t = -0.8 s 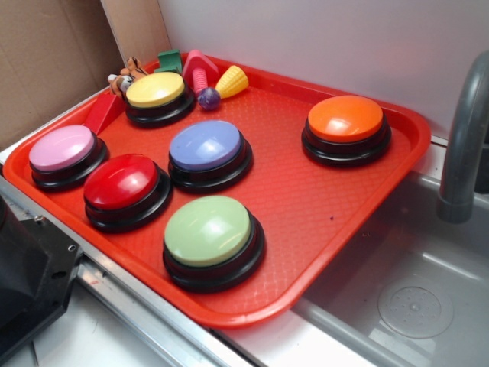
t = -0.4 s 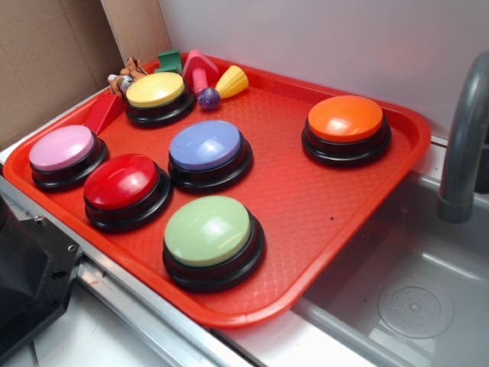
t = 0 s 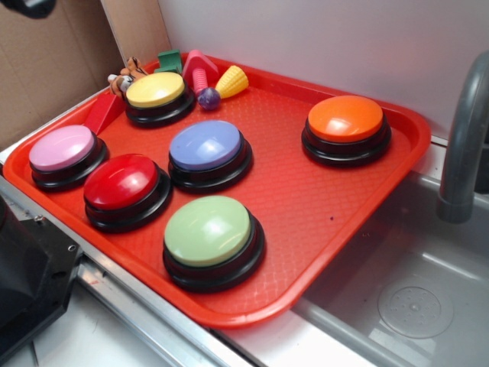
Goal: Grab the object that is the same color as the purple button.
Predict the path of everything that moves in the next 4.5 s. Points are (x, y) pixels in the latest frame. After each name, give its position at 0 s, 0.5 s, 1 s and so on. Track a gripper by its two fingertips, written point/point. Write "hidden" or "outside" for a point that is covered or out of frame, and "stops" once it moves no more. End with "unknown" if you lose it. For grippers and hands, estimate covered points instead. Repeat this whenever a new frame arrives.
small purple ball: (209, 99) (209, 99) (209, 99) (209, 99) (209, 99) (209, 98) (209, 97) (206, 97) (202, 99) (195, 100)
yellow button with black base: (159, 99) (159, 99) (159, 99) (159, 99) (159, 99) (159, 99) (159, 99) (158, 100) (156, 102) (147, 106)
robot's right gripper: outside/(49, 10) (57, 15)/(93, 29) (98, 23)/(132, 38) (151, 46)/(182, 64) (196, 61)/(224, 86) (213, 76)/(239, 103) (217, 84)/(242, 112) (209, 90)/(230, 110) (198, 93)/(214, 108) (196, 83)/(214, 95)

